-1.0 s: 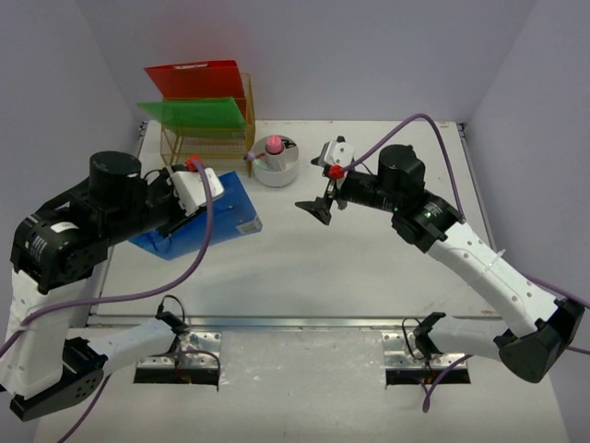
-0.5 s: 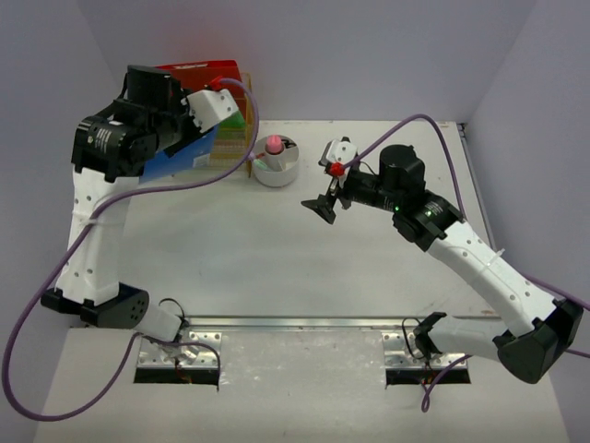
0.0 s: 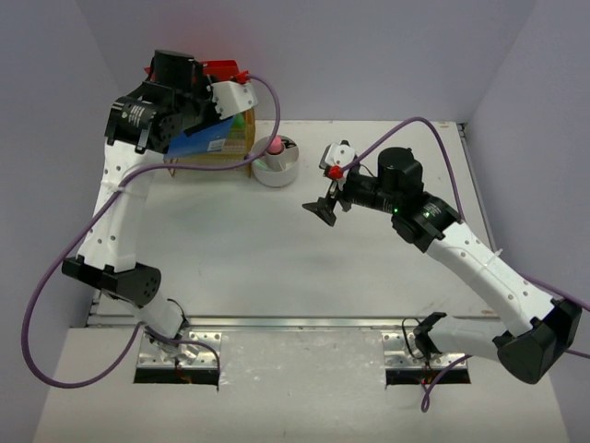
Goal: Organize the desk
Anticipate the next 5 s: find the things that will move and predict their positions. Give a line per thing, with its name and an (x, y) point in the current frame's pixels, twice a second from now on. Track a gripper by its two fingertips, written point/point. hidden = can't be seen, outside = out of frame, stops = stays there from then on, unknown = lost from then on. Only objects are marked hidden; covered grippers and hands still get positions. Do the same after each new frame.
blue plastic folder: (190, 127) (207, 121) (203, 120) (197, 122) (191, 126) (190, 130) (188, 131) (190, 131) (200, 142) (203, 146) (204, 147)
robot's left gripper: (197, 103)/(201, 113) (217, 96)/(220, 106) (203, 93)/(208, 102) (191, 102)/(196, 111) (184, 114)/(187, 122) (185, 124)/(187, 133) (181, 117)/(183, 127) (183, 116)/(185, 125) (191, 123)/(193, 132) (198, 133)/(200, 141) (187, 109)/(203, 142)
robot's right gripper: (303, 203)/(318, 168) (307, 204)/(322, 169) (310, 205)/(326, 170) (310, 206)/(326, 170) (311, 210)/(326, 175) (310, 211)/(324, 177) (308, 212)/(322, 178) (308, 212)/(322, 178) (307, 212)/(321, 179) (308, 213)/(322, 179) (308, 203)/(324, 169)

